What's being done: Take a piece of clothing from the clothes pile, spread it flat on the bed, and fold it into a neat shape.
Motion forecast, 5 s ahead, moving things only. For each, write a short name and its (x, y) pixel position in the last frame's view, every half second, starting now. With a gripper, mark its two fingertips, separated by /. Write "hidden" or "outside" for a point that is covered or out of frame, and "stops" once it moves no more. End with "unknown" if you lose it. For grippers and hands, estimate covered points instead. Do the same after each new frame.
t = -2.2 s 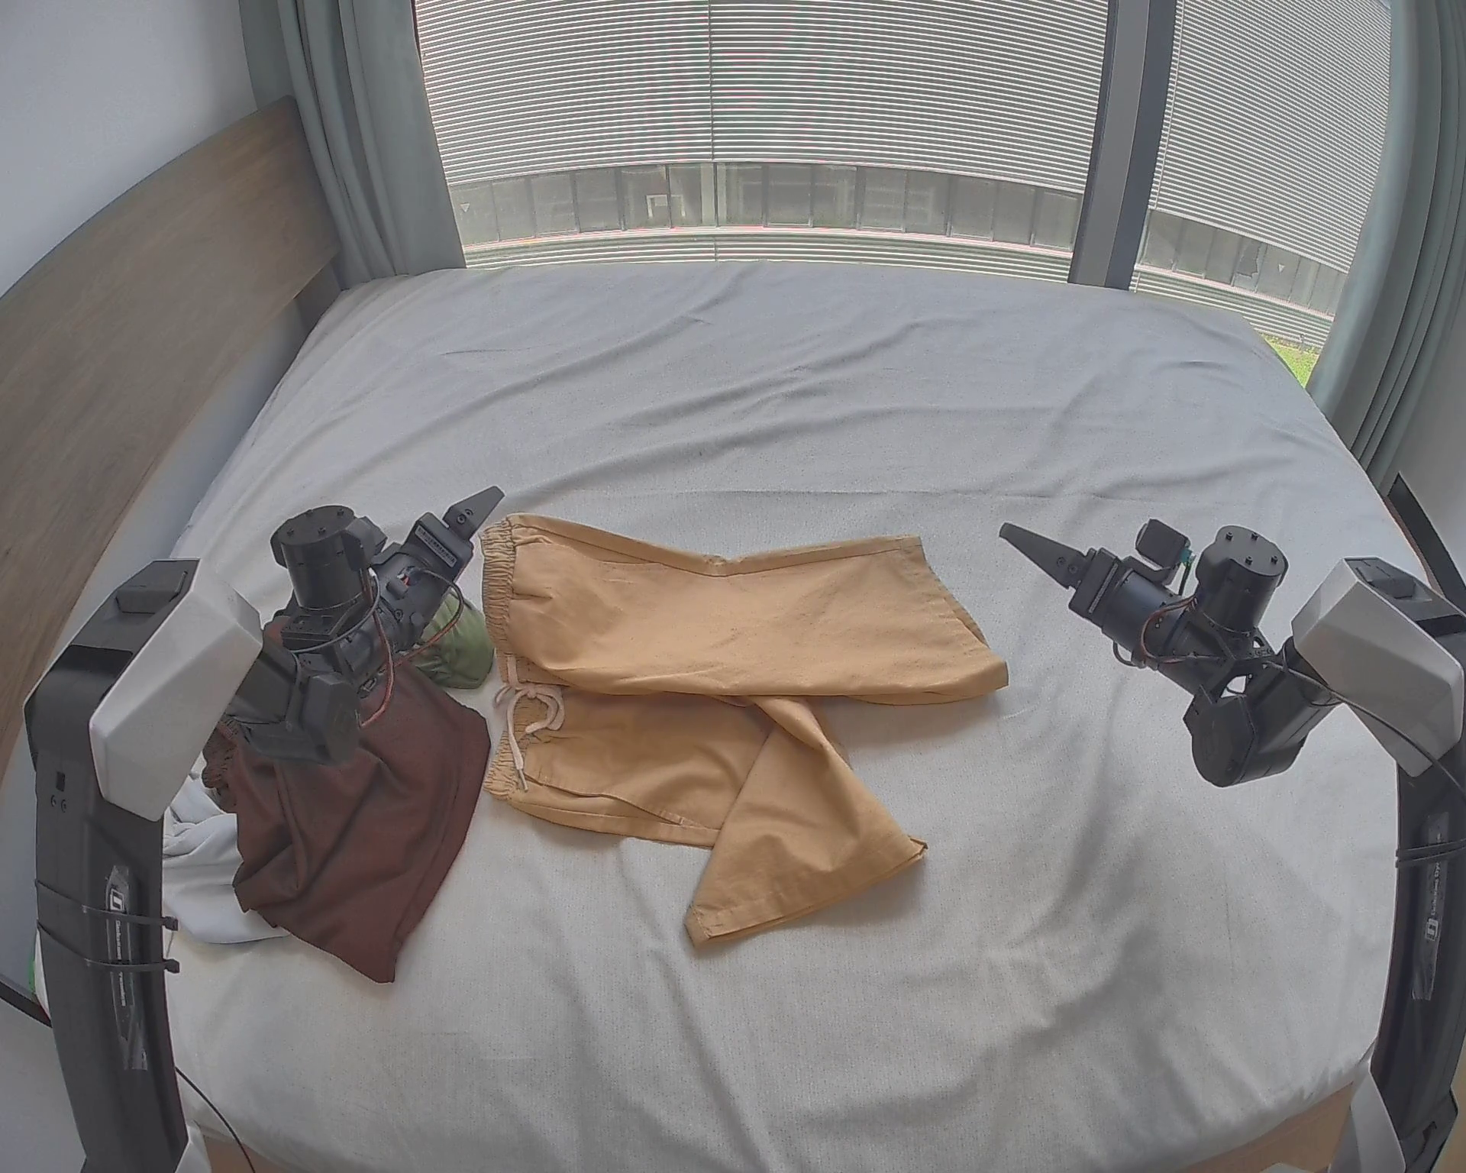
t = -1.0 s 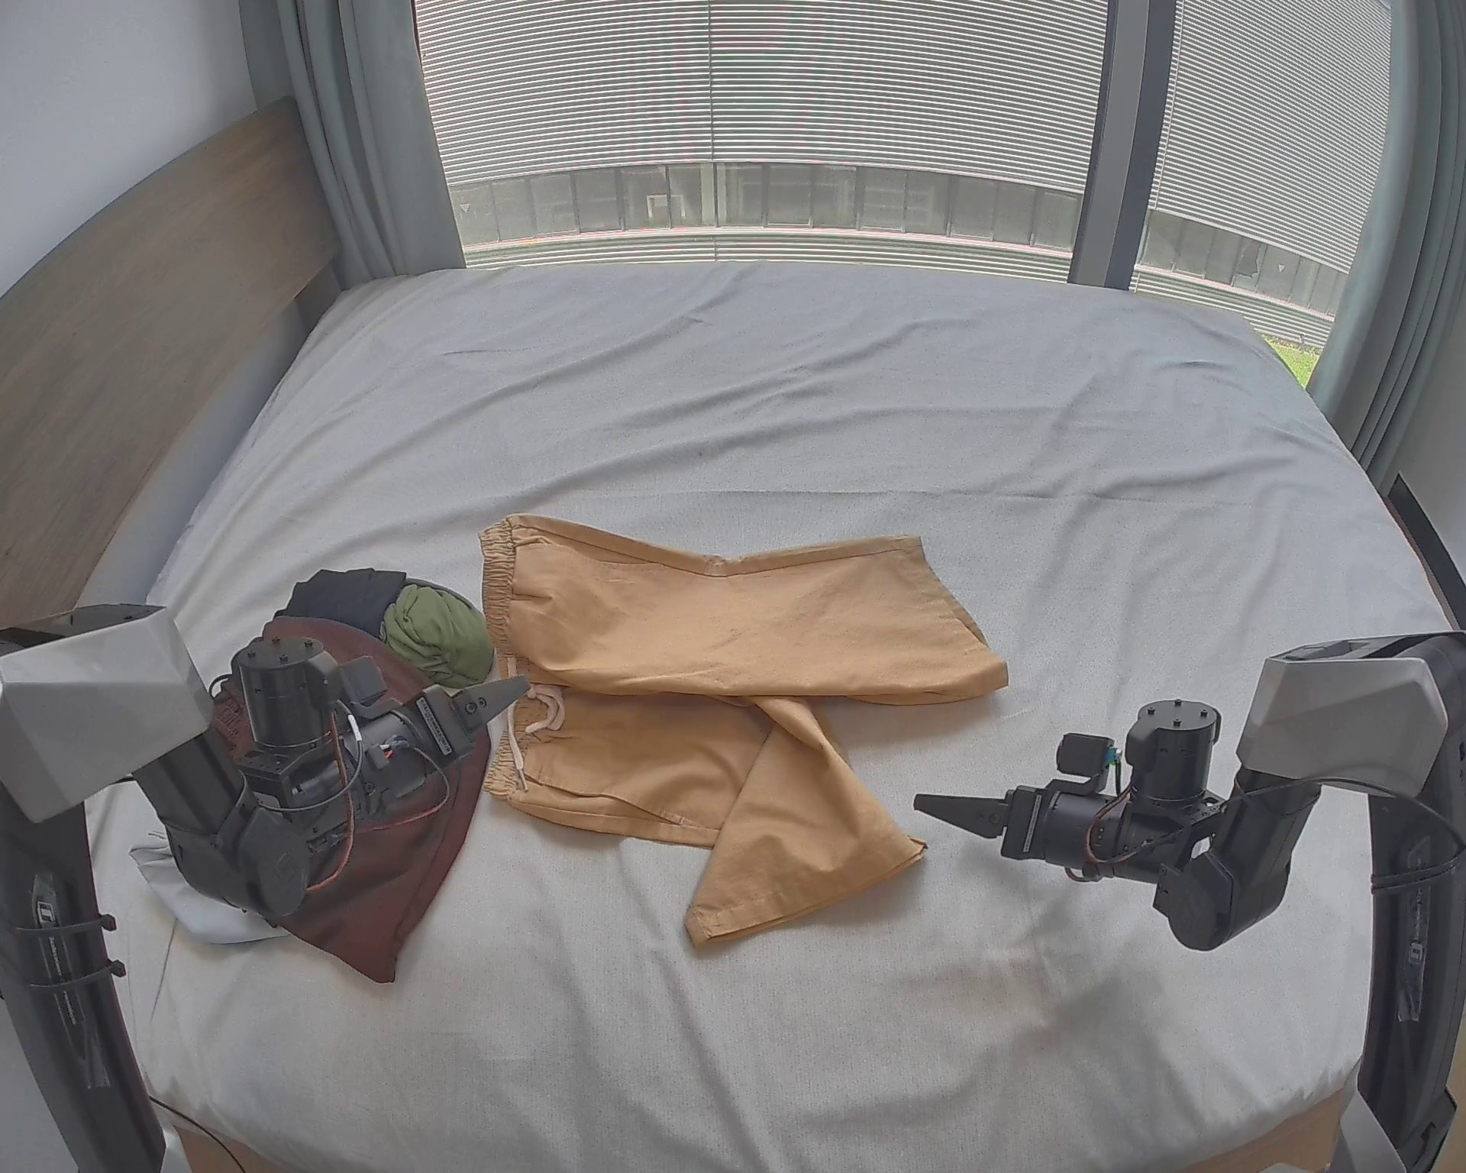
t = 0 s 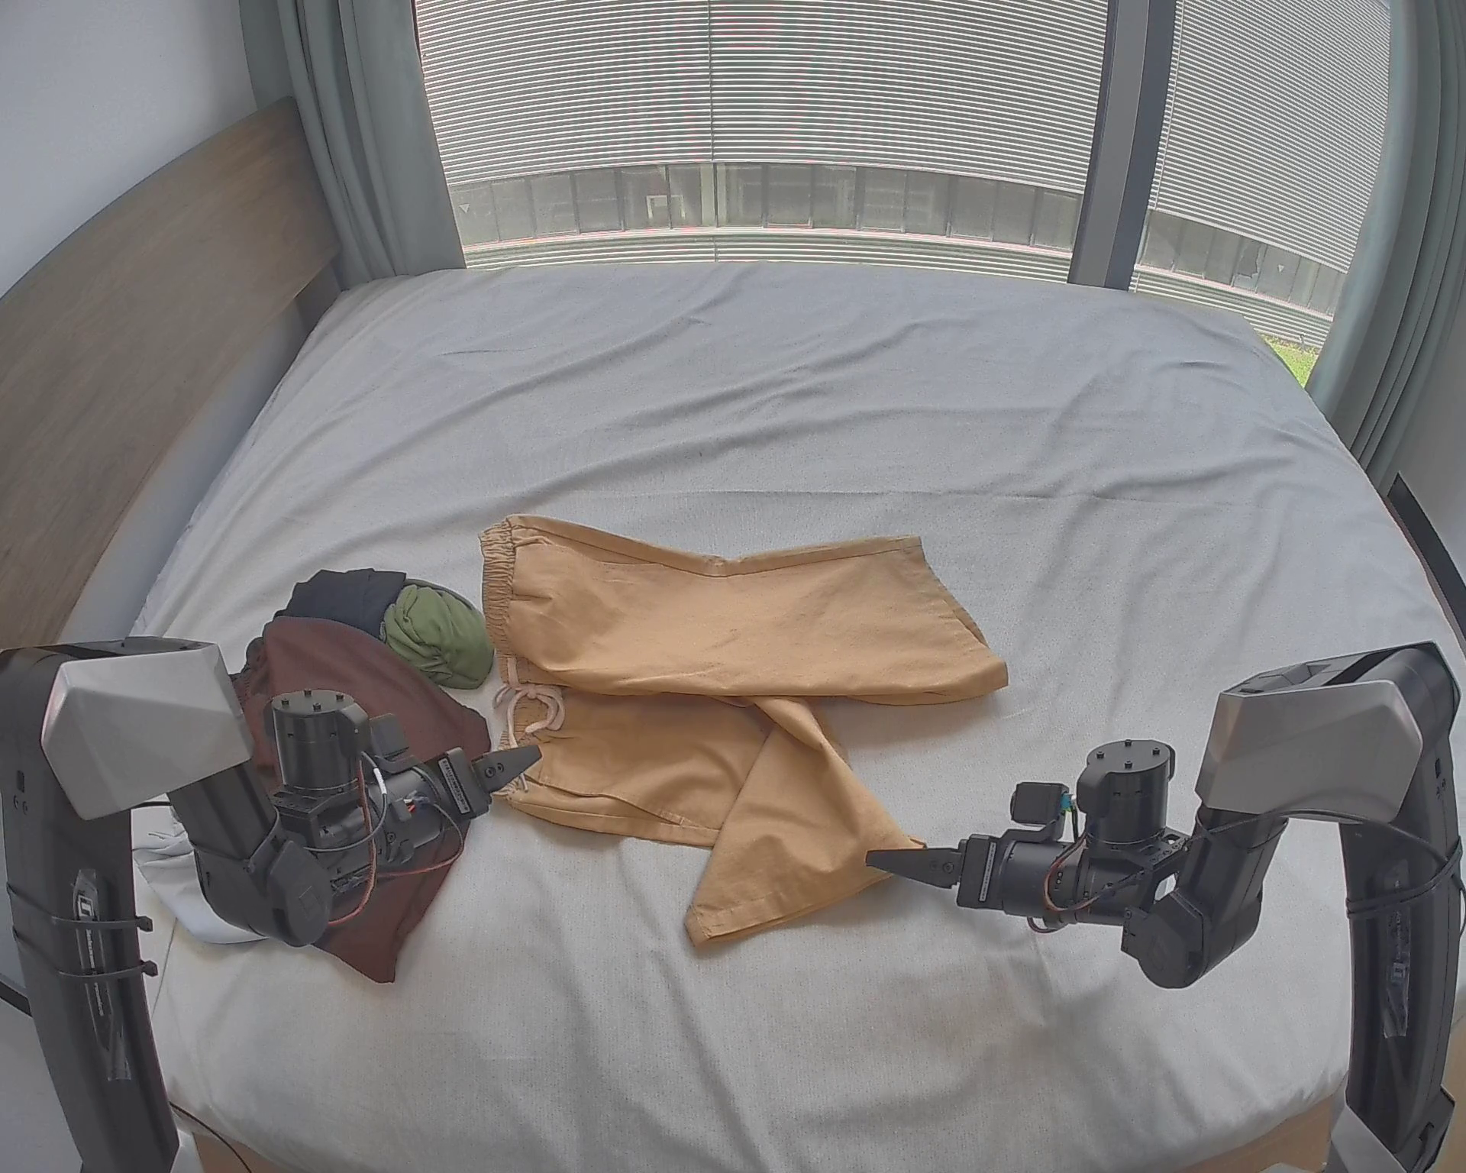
tan drawstring shorts: (724, 703) (724, 703) (724, 703) (724, 703) (724, 703) (726, 718) (729, 733) (731, 745) (732, 747) stops
robot's left gripper: (468, 779)/(535, 750) (482, 793)/(548, 766) (502, 774)/(531, 760) (512, 771)/(517, 769) (514, 772)/(520, 770) (512, 789)/(517, 786) (475, 799)/(480, 796) (449, 824)/(454, 822) (443, 833)/(465, 822) (428, 826)/(490, 797) (431, 820)/(493, 793)
robot's right gripper: (872, 851)/(926, 858) (855, 859)/(910, 863) (854, 856)/(909, 858) (846, 864)/(900, 866) (854, 839)/(890, 843) (907, 805)/(910, 806) (976, 749)/(978, 750) (1001, 741)/(1003, 742) (995, 741)/(1003, 746) (966, 754)/(1015, 779) (914, 824)/(964, 837)

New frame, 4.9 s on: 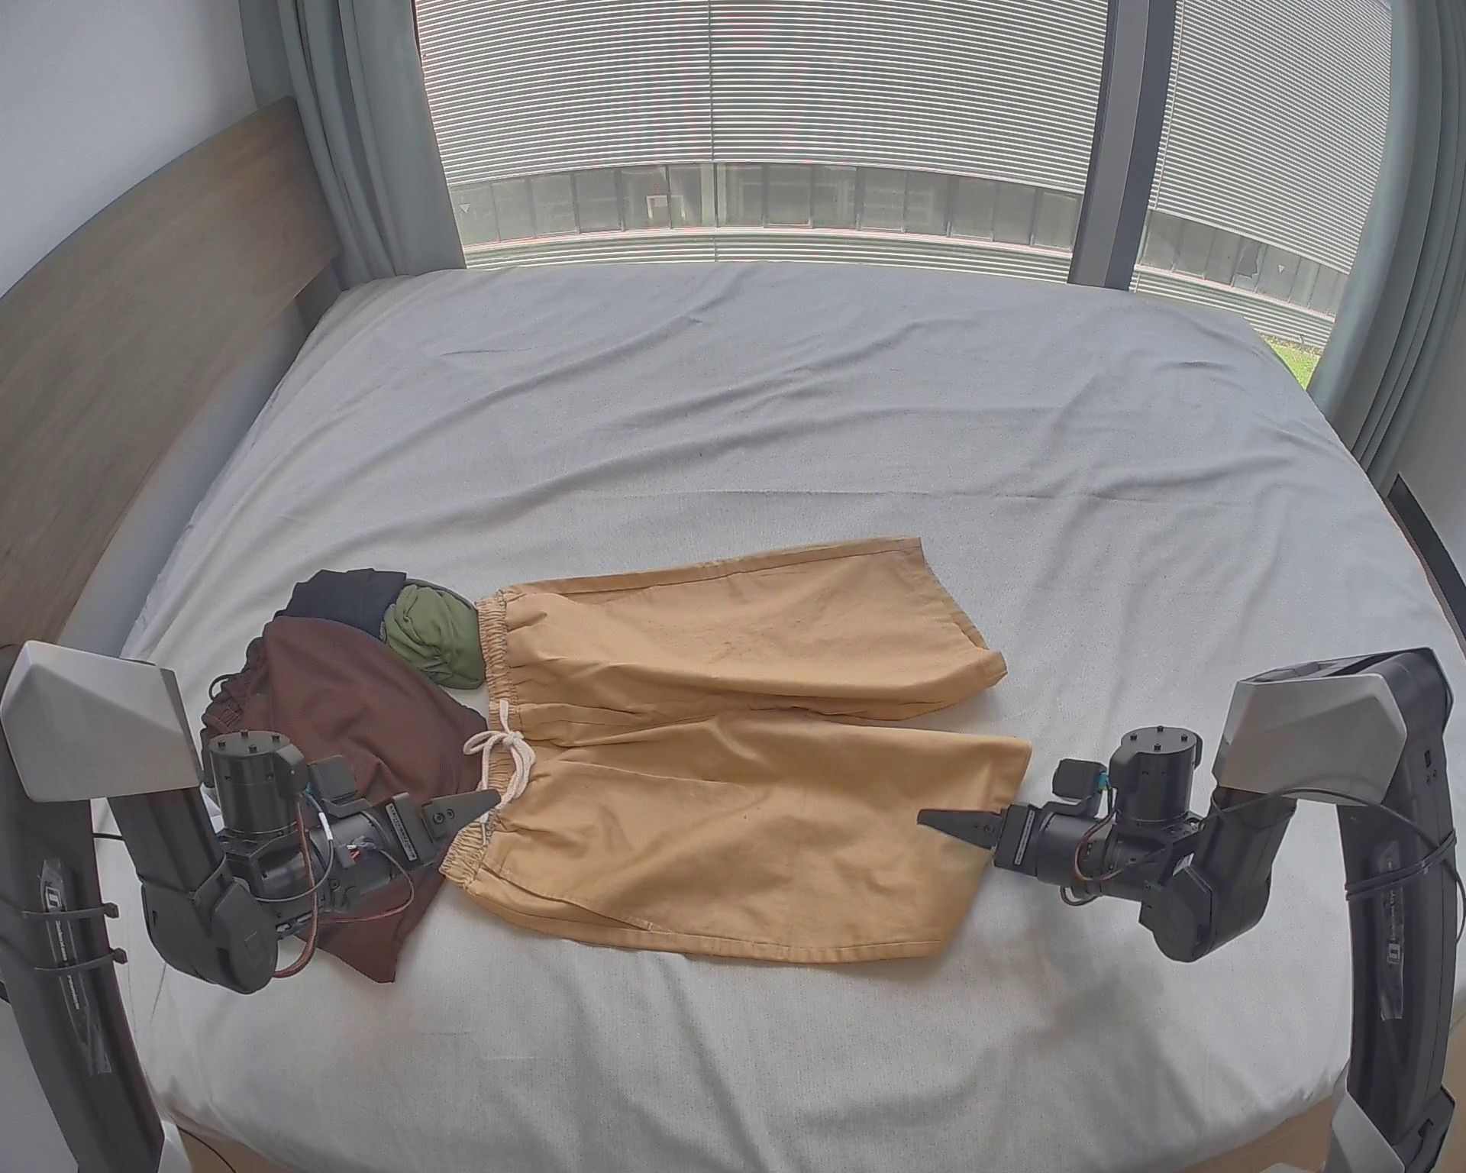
tan drawstring shorts: (735, 756) (740, 757) (742, 758) (742, 758) (742, 758) (742, 758) (742, 758) (744, 760) (752, 777) (757, 789) (761, 800)
robot's left gripper: (431, 822)/(493, 795) (439, 818)/(501, 793) (450, 833)/(514, 810) (446, 853)/(510, 828) (459, 865)/(504, 847) (477, 854)/(482, 852) (480, 853)/(485, 851) (479, 862)/(483, 860) (469, 911)/(474, 909) (467, 939)/(472, 938) (453, 939)/(476, 934)
robot's right gripper: (924, 810)/(975, 826) (934, 854)/(979, 865) (990, 849)/(1032, 867) (999, 885)/(1047, 890) (997, 893)/(1045, 898) (972, 913)/(1022, 913) (957, 916)/(1005, 913) (990, 926)/(993, 926) (1032, 929)/(1035, 929) (1050, 957)/(1052, 957) (1052, 955)/(1054, 955)

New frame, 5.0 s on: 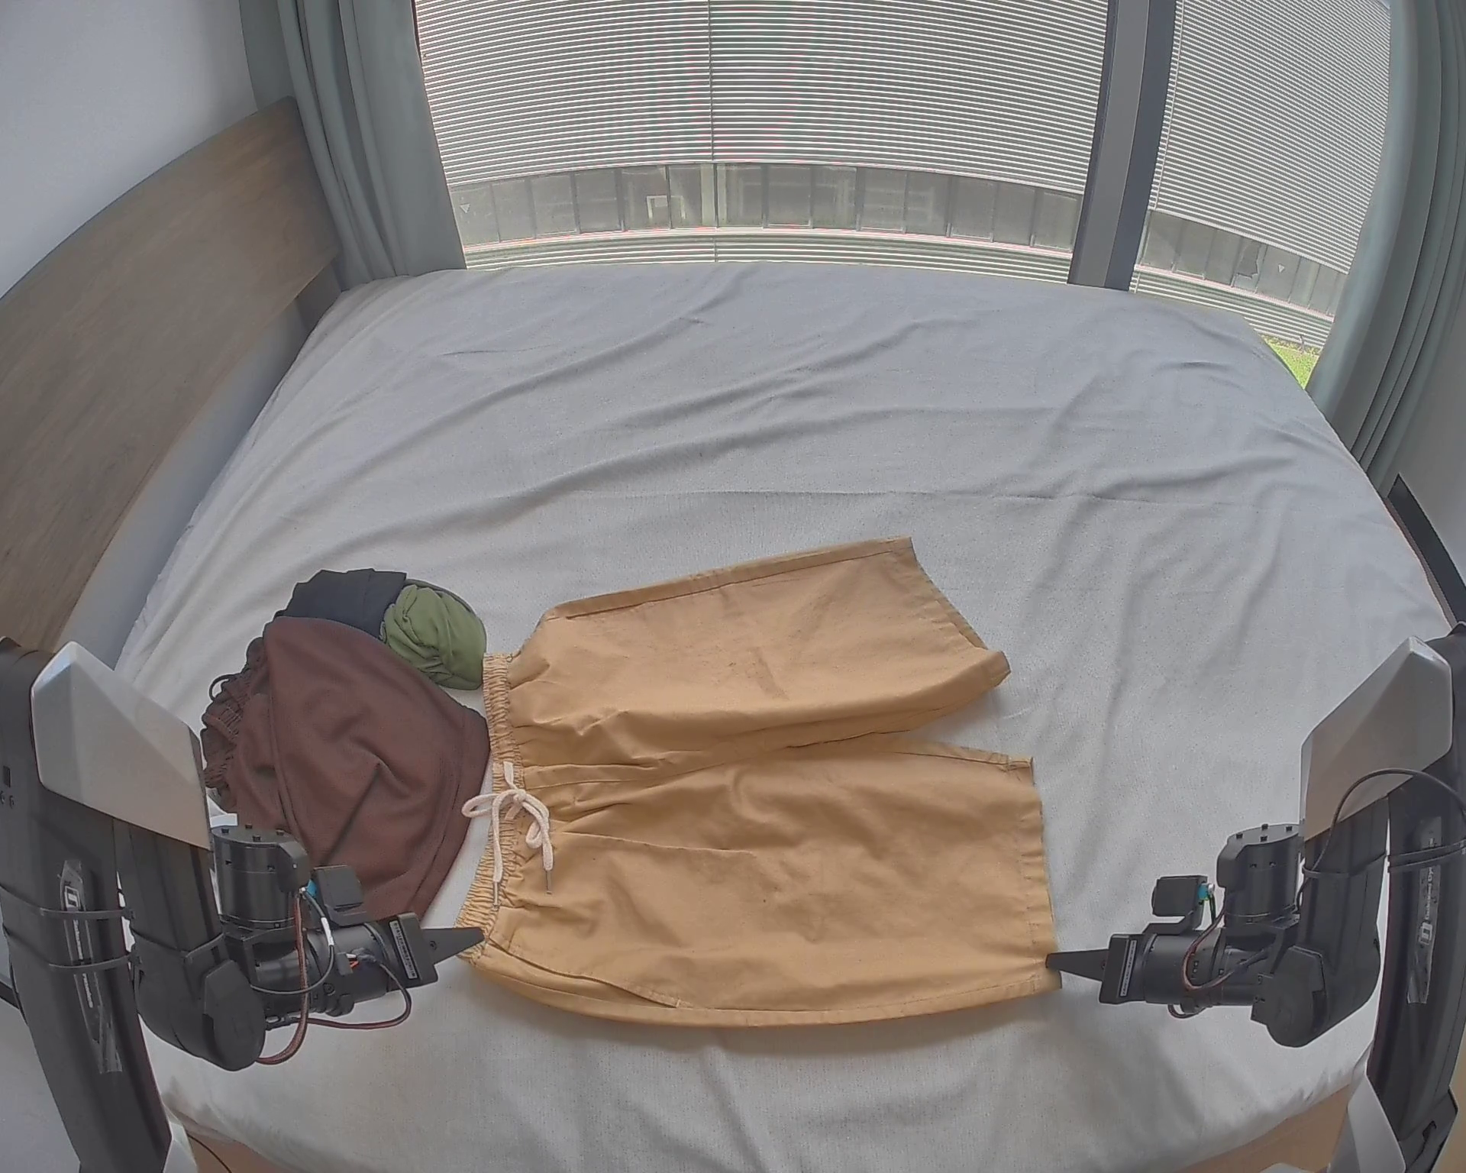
robot's left gripper: (453, 939)/(476, 934) (424, 907)/(490, 889) (423, 878)/(487, 855) (429, 881)/(493, 859) (434, 886)/(497, 865) (434, 887)/(497, 866) (434, 890)/(497, 869) (434, 893)/(498, 872) (432, 898)/(495, 876) (427, 906)/(490, 882) (434, 920)/(498, 898)
robot's right gripper: (1052, 955)/(1054, 955) (1048, 875)/(1102, 876) (1044, 701)/(1092, 715) (998, 624)/(1046, 647) (963, 654)/(1012, 687) (963, 658)/(991, 678) (982, 685)/(985, 687) (1006, 692)/(1010, 694) (987, 685)/(1039, 718) (1053, 707)/(1104, 745) (1073, 703)/(1123, 740)

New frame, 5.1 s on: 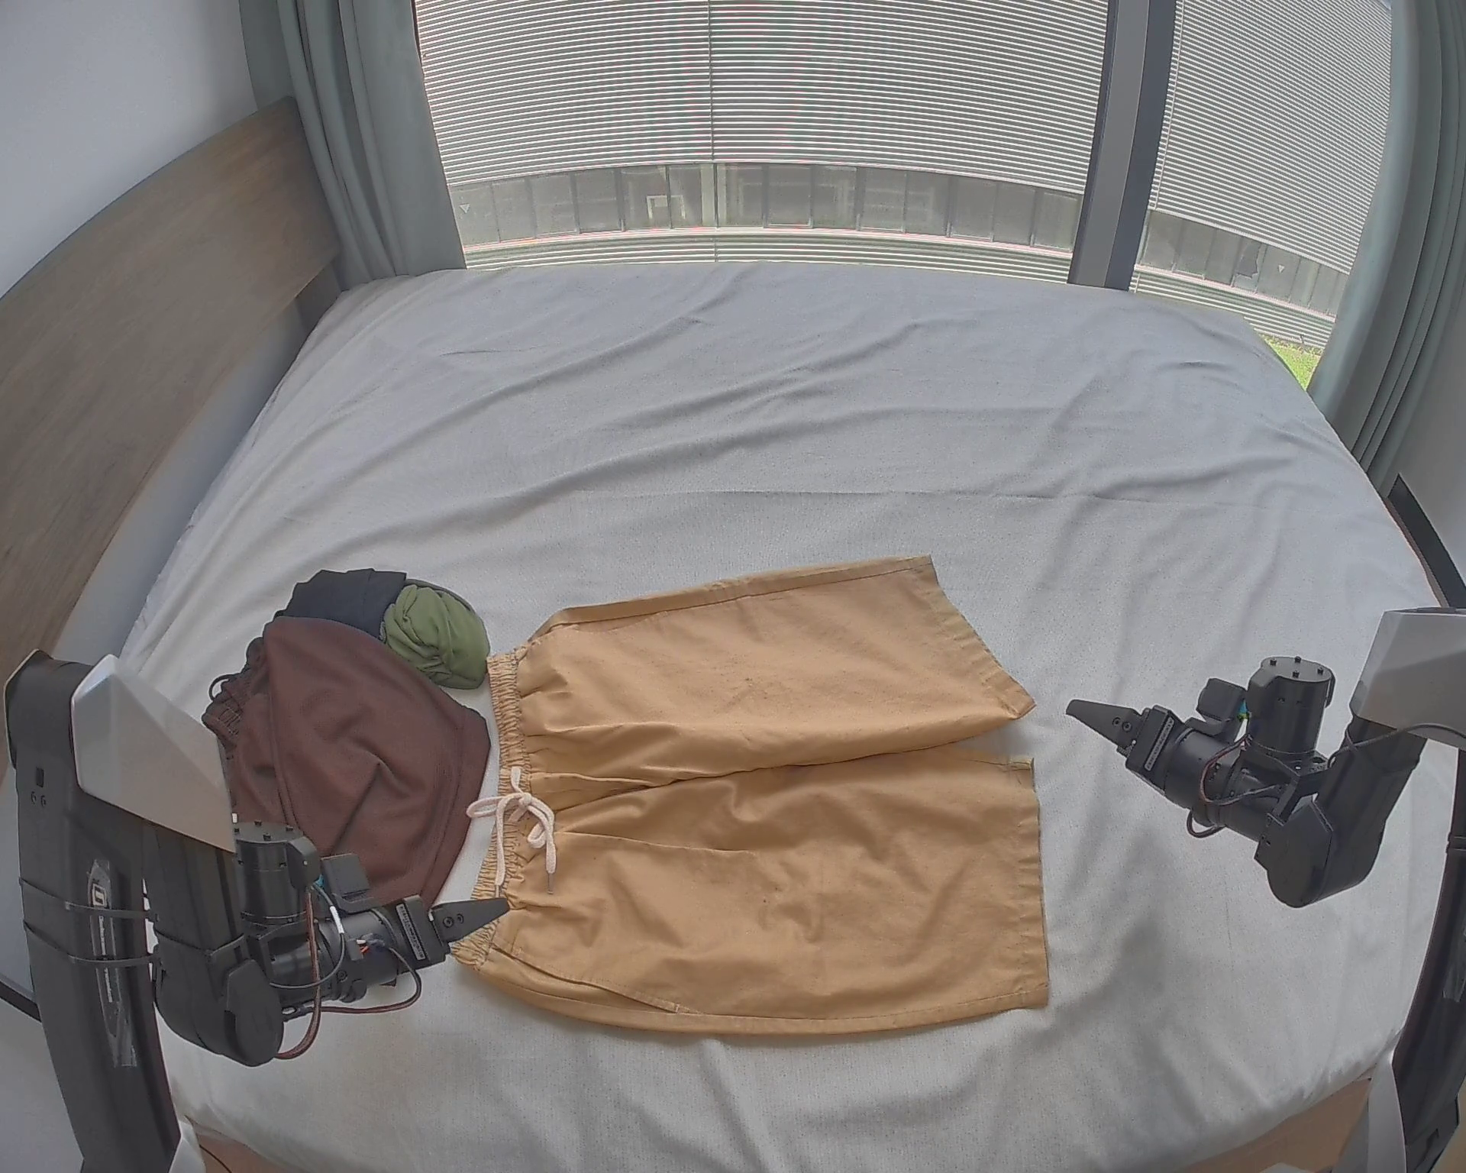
robot's left gripper: (437, 925)/(501, 903) (454, 943)/(518, 920) (464, 945)/(514, 926) (485, 934)/(490, 932) (485, 933)/(490, 932) (485, 934)/(490, 932) (485, 935)/(490, 932) (485, 934)/(490, 932) (484, 938)/(489, 936) (481, 965)/(486, 963) (481, 988)/(487, 987)
robot's right gripper: (1073, 703)/(1123, 740) (1070, 711)/(1119, 748) (1066, 719)/(1116, 756) (1039, 819)/(1099, 835) (1014, 914)/(1081, 919) (993, 965)/(1063, 964) (974, 984)/(1043, 983) (1010, 983)/(1014, 983) (1012, 986)/(1016, 986) (1035, 1006)/(1039, 1005) (1046, 993)/(1050, 993)

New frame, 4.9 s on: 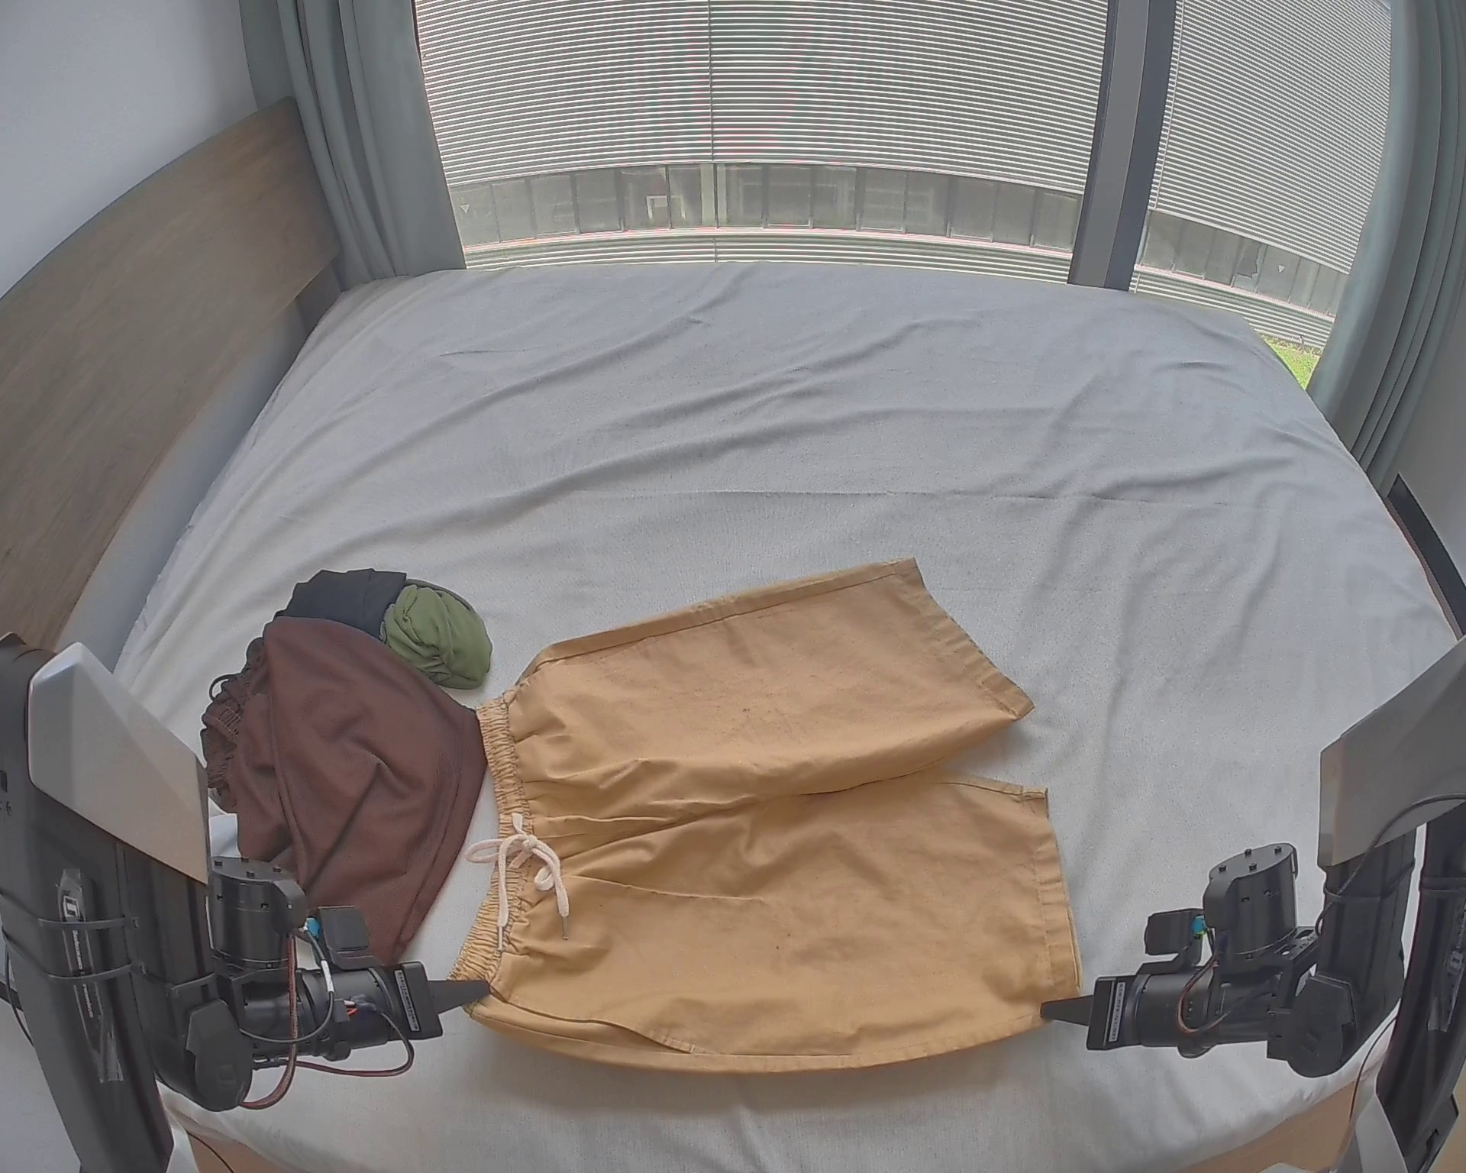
tan drawstring shorts: (767, 832) (767, 816) (767, 772) (773, 746) (782, 726) (777, 709) (769, 703) (766, 696) (762, 695) stops
robot's left gripper: (479, 989)/(484, 988) (484, 937)/(490, 936) (482, 869)/(486, 868) (482, 849)/(486, 846) (478, 816)/(482, 813) (478, 775)/(482, 771) (472, 748)/(476, 743) (471, 740)/(474, 735) (471, 727)/(474, 722) (467, 713)/(471, 707) (464, 713)/(468, 708)
robot's right gripper: (1046, 1005)/(1050, 1005) (1051, 929)/(1055, 929) (1054, 821)/(1058, 821) (1054, 757)/(1057, 758) (1043, 664)/(1047, 665) (1031, 578)/(1035, 580) (1015, 552)/(1019, 553) (999, 524)/(1003, 526) (989, 518)/(993, 519) (967, 528)/(972, 530) (952, 545)/(957, 546)

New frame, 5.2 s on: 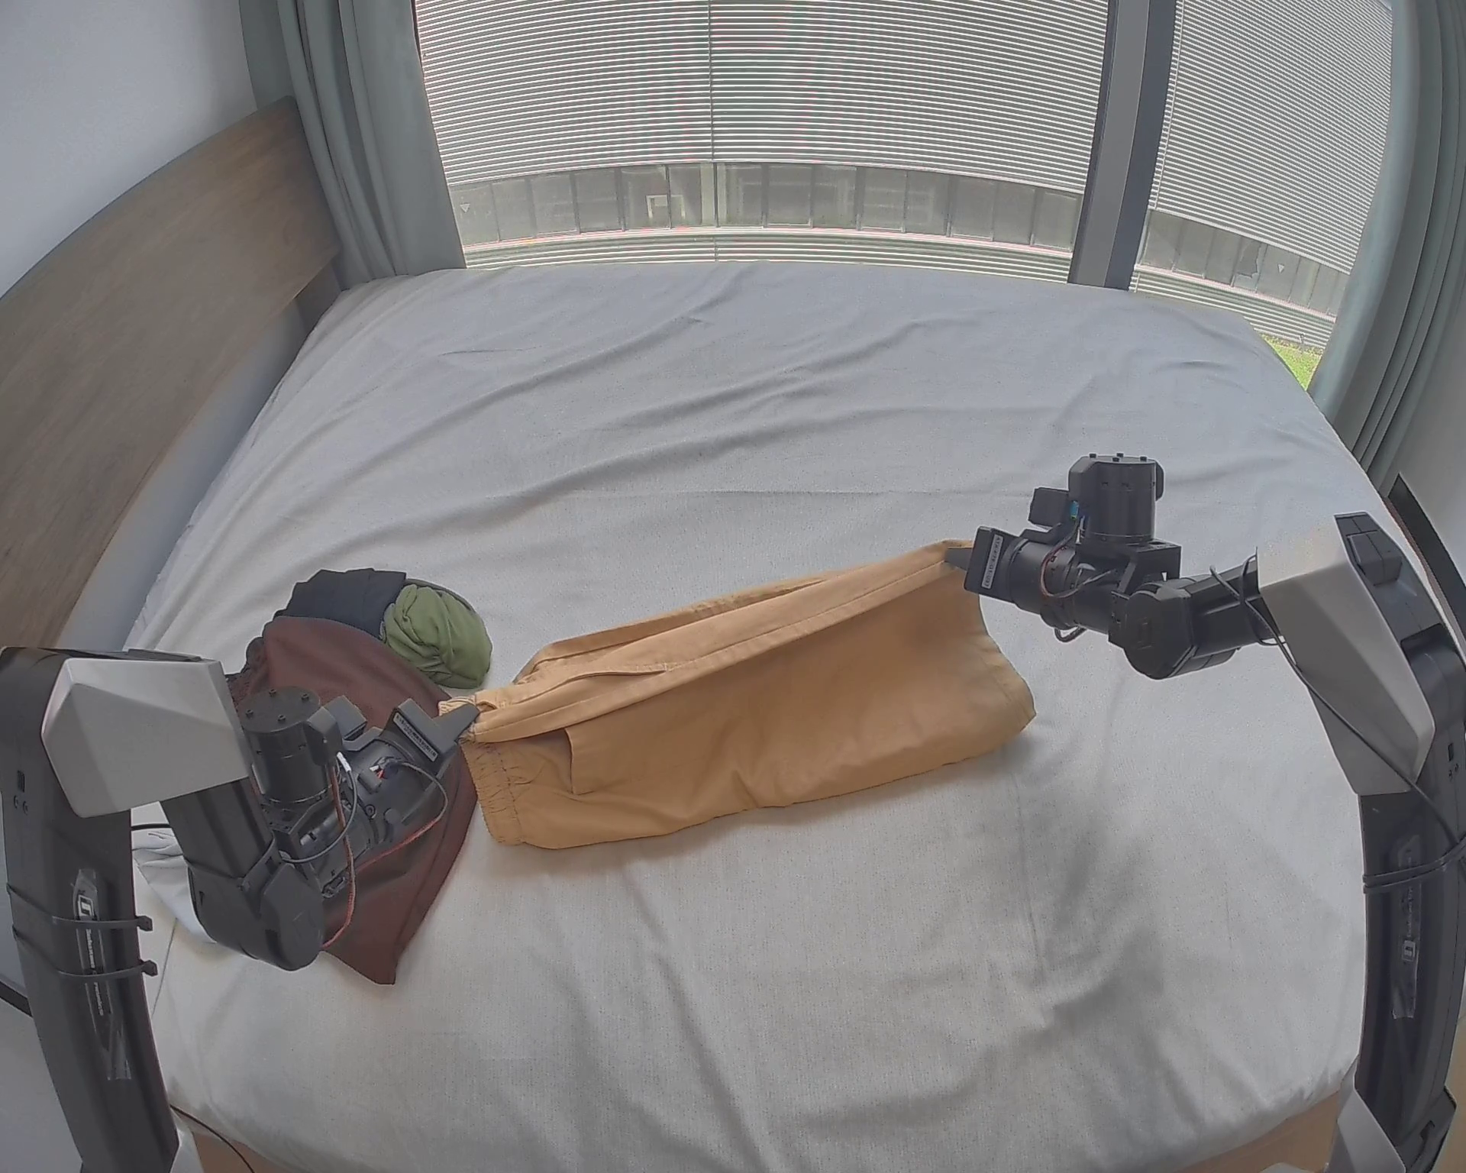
robot's left gripper: (465, 714)/(468, 708) (448, 731)/(486, 671) (440, 730)/(479, 665) (465, 741)/(509, 682) (461, 757)/(522, 722) (460, 774)/(523, 741) stops
robot's right gripper: (953, 550)/(957, 552) (939, 533)/(972, 543) (934, 554)/(1003, 579) (960, 601)/(1025, 627) (976, 644)/(1036, 669) (958, 696)/(1019, 721) (949, 721)/(1008, 748) (932, 729)/(990, 757) (884, 723)/(946, 747) (852, 713)/(913, 738) (854, 709)/(915, 734)

